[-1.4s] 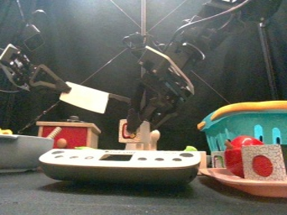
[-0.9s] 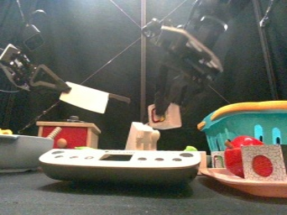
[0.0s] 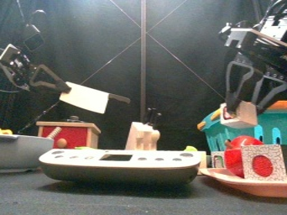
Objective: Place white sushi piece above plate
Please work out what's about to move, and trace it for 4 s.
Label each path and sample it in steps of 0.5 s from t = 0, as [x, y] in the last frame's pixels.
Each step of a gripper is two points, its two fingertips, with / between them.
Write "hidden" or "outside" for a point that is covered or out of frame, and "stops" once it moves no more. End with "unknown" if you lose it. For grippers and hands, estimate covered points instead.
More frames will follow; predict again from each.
white sushi piece: [239, 115] [263, 138] hidden hidden hidden hidden hidden hidden hidden
right gripper: [230, 114]/[252, 115] [252, 140]/[276, 139] [248, 157]/[271, 155] [246, 157]/[275, 156] [245, 157]/[280, 156] [243, 157]/[284, 157] [242, 153]/[285, 154] stops

